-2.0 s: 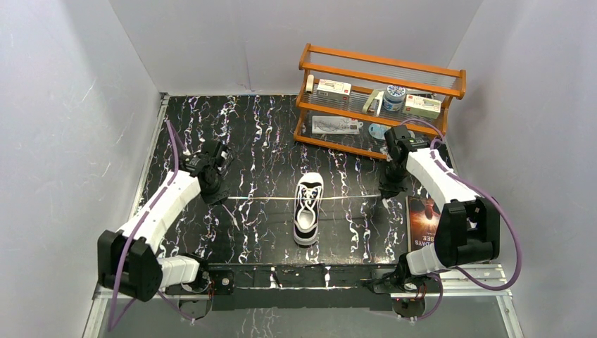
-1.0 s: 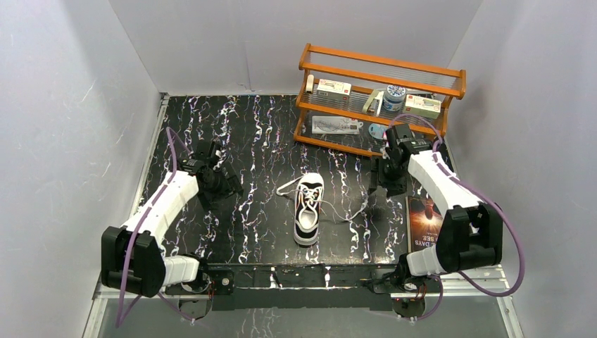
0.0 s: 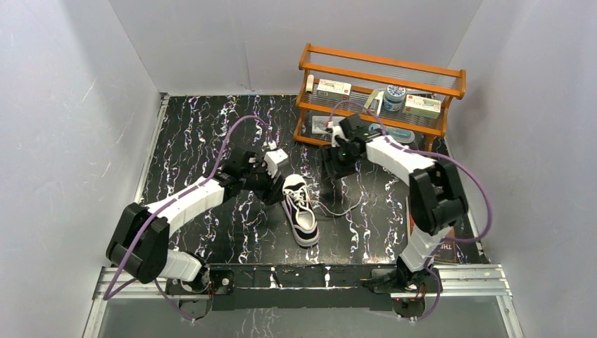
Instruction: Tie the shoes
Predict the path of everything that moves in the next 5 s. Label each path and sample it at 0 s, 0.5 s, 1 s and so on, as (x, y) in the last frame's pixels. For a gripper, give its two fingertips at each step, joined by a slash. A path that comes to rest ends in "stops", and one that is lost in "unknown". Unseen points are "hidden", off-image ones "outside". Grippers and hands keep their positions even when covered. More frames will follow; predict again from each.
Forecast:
white shoelace: (310, 201) (310, 200) (308, 199) (304, 201) (303, 203) (306, 203) (306, 203) (300, 198) (294, 194) stops
robot's left gripper: (275, 187)/(284, 198) (283, 193)/(285, 196) (283, 191)/(283, 192) (288, 201)/(289, 201) (286, 201)/(287, 201) (287, 203)/(288, 203) (285, 203)/(286, 204) (286, 203)/(286, 204) (283, 196)/(284, 196) (282, 197)/(282, 199) (284, 202)/(285, 203)
robot's right gripper: (321, 180)/(334, 178) (335, 194)/(346, 191) (333, 203)/(346, 198) (326, 217)/(336, 211) (331, 207)/(331, 207) (326, 182)/(332, 181) (349, 203)/(361, 209) (353, 202)/(353, 202) (279, 149)/(279, 149) (252, 188)/(252, 188) (254, 193)/(262, 195)

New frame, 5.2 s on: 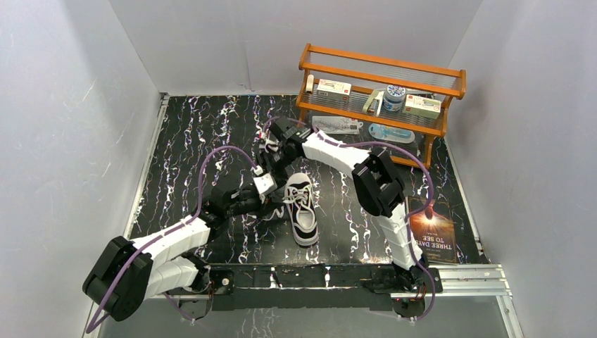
robot's left gripper: (284, 202)/(285, 203) (288, 196)/(289, 197) (296, 193)/(297, 194) (296, 192)/(297, 192) (293, 195)/(294, 195) (290, 195)/(291, 195) (287, 200)/(288, 200) (291, 196)/(291, 196) (286, 188)/(286, 188) (291, 197)/(291, 198) (295, 199)/(295, 200)
robot's right gripper: (254, 192)/(263, 195) (295, 191)/(306, 189) (291, 224)/(292, 206) (269, 228)/(266, 212) (265, 223)/(264, 212) (265, 222)/(265, 222) (265, 214)/(265, 214) (284, 206)/(284, 206) (244, 214)/(244, 214) (269, 190)/(269, 190) (316, 197)/(316, 197)

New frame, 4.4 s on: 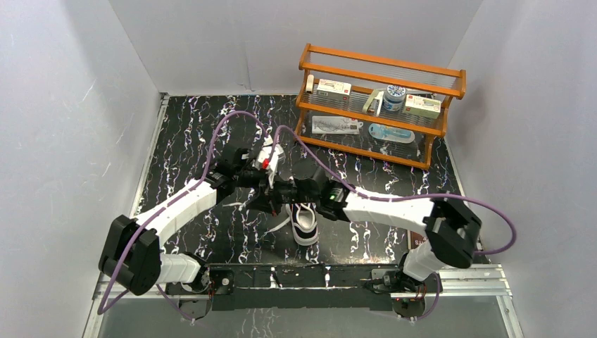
white shoelace: (285, 205) (290, 205) (296, 205) stops
robot's left gripper: (285, 190)/(286, 191) (296, 200)/(296, 201) (292, 198)/(293, 199) (291, 199)/(291, 200) (291, 197)/(292, 197) (292, 195)/(293, 195) (292, 195)/(293, 195) (292, 194)/(293, 194) (289, 200)/(290, 200) (285, 204)/(286, 204) (284, 205)/(284, 205)
robot's right gripper: (246, 205)/(246, 205) (296, 195)/(296, 195) (332, 198)/(332, 198) (332, 210)/(348, 205) (307, 202)/(308, 195) (304, 205)/(303, 199) (304, 206)/(304, 204) (306, 201)/(306, 201) (303, 201)/(303, 201) (301, 205)/(301, 205) (309, 204)/(309, 204)

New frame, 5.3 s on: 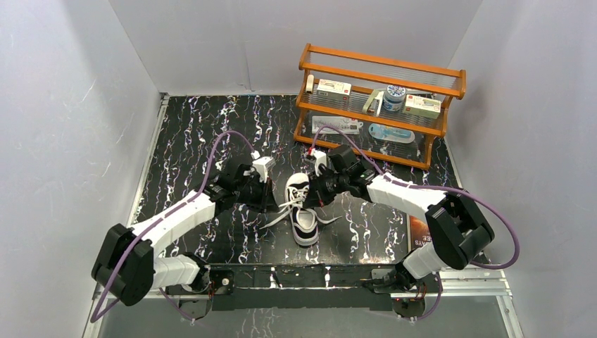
robot's left gripper: (277, 209)/(279, 209) (277, 187)/(288, 192) (293, 195)/(299, 197) (296, 196)/(297, 196) (298, 194)/(299, 194) (299, 194)/(300, 194) (297, 186)/(302, 188) (299, 187)/(306, 190) (297, 193)/(300, 195) stops

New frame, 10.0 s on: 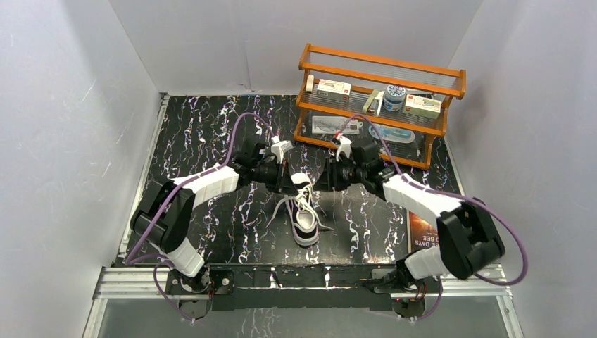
robot's left gripper: (298, 193)/(298, 193) (298, 193)/(298, 193) (298, 191)/(298, 191) (299, 190)/(299, 190) (300, 190)/(300, 190) (300, 190)/(300, 190) (299, 190)/(300, 190) (287, 190)/(299, 189) (291, 200)/(305, 198) (297, 208)/(303, 207) (300, 206)/(301, 206)
robot's right gripper: (313, 188)/(319, 186) (298, 189)/(298, 189) (302, 198)/(302, 198) (302, 185)/(305, 183) (300, 189)/(302, 187) stops

